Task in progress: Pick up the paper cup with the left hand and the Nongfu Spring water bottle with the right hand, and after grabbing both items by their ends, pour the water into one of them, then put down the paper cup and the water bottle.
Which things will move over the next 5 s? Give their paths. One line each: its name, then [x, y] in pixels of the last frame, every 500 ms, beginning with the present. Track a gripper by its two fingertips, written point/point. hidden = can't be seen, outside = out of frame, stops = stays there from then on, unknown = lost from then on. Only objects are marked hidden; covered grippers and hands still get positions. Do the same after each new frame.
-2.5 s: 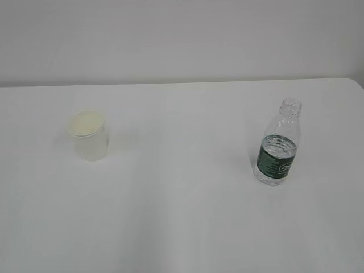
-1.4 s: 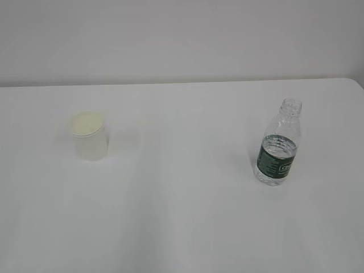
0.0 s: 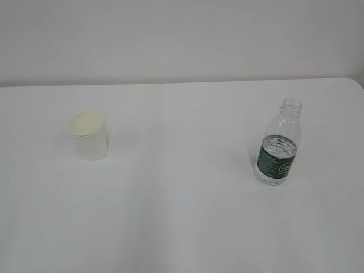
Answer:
robot's right gripper: outside outside outside outside outside outside outside outside outside [354, 116]/outside [343, 130]/outside

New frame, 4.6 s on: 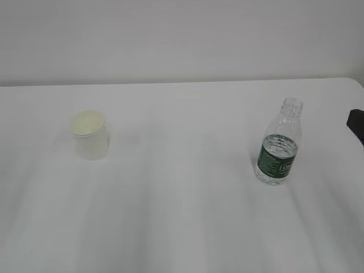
robot's left gripper: outside outside outside/[18, 169] outside/[25, 180] outside/[25, 181] outside/[21, 174] [3, 167]/[36, 174] [26, 186]/[58, 192] [30, 179]/[61, 185] stops
robot's right gripper: [351, 118]/outside [342, 135]/outside [319, 171]/[354, 159] [315, 174]/[349, 161] [307, 181]/[340, 169] [310, 185]/[343, 175] [310, 185]/[343, 175] [300, 183]/[332, 174] [292, 178]/[323, 167] [283, 172]/[312, 161] [273, 172]/[301, 162]

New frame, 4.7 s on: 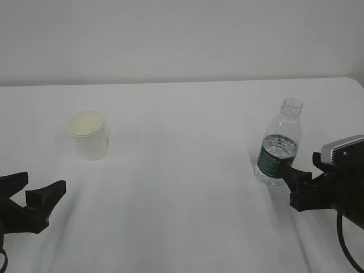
clear water bottle with green label: [279, 144] [279, 144] [280, 143] [280, 140] [281, 136] [284, 128] [285, 123] [283, 122] [281, 127] [281, 131] [282, 135]
robot's left gripper: [30, 179]/[61, 185] [30, 179]/[61, 185] [30, 179]/[61, 185] [30, 179]/[61, 185] [30, 179]/[61, 185] [30, 179]/[61, 185] [30, 179]/[61, 185] [32, 156]/[64, 162] [33, 141]/[62, 149] [55, 164]/[81, 171] [61, 145]/[86, 152]
robot's right gripper: [281, 171]/[309, 160] [271, 168]/[298, 158] [264, 166]/[289, 156] [258, 153]/[282, 144] [259, 152]/[281, 143] [256, 153]/[276, 144] [261, 135]/[283, 125] [258, 137]/[279, 127] [256, 139]/[276, 128] [258, 150]/[278, 140] [258, 152]/[278, 141]

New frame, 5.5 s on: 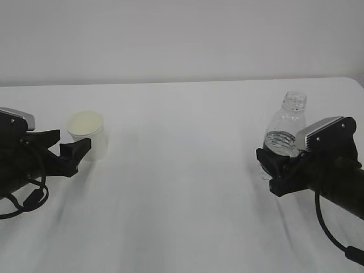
white paper cup: [89, 135] [89, 135] [88, 134] [89, 131] [91, 126] [94, 126] [114, 134] [128, 137] [147, 151] [179, 170] [187, 178]
clear water bottle with green label: [283, 138] [283, 138] [282, 138] [282, 138] [282, 138] [282, 138] [281, 138] [281, 139] [279, 140] [270, 147] [261, 141]
robot's left gripper: [63, 135]/[88, 142] [68, 148]/[92, 155] [74, 138]/[97, 144] [81, 133]/[103, 139] [86, 126]/[108, 131] [92, 126]/[110, 132] [116, 135]/[130, 146] [130, 131]/[140, 146] [150, 145]/[158, 163] [183, 165]/[188, 189] [191, 172]/[196, 198]
robot's right gripper: [258, 154]/[278, 143] [258, 154]/[278, 143] [258, 154]/[278, 143] [258, 155]/[278, 143] [258, 155]/[277, 143] [258, 155]/[277, 143] [258, 155]/[277, 143] [257, 155]/[276, 144] [255, 156]/[275, 145] [246, 164]/[264, 150] [239, 165]/[256, 149]

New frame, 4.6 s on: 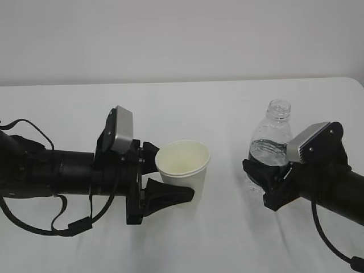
white paper cup: [183, 173] [188, 179] [189, 180] [189, 180] [197, 185] [206, 189] [206, 187] stops
clear water bottle with green label: [269, 148] [260, 140] [253, 128] [247, 117] [245, 113] [244, 109] [243, 105] [243, 106] [242, 106] [241, 108] [241, 109]
robot's left gripper: [185, 167]/[191, 191] [191, 173]/[196, 199] [192, 174]/[196, 200] [192, 174]/[196, 200] [196, 178]/[201, 205] [208, 182]/[213, 211] [208, 180]/[213, 208] [208, 179]/[213, 208] stops
robot's right gripper: [245, 165]/[263, 150] [238, 163]/[254, 147] [233, 146]/[248, 130] [229, 137]/[243, 118] [229, 133]/[241, 112] [228, 126]/[240, 102] [227, 118]/[238, 93] [227, 117]/[237, 91] stops

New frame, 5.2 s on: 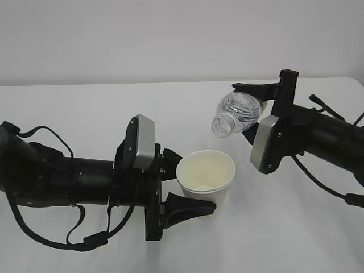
clear water bottle with green label: [241, 109] [241, 109] [241, 110] [241, 111] [241, 111] [239, 112] [236, 113] stops

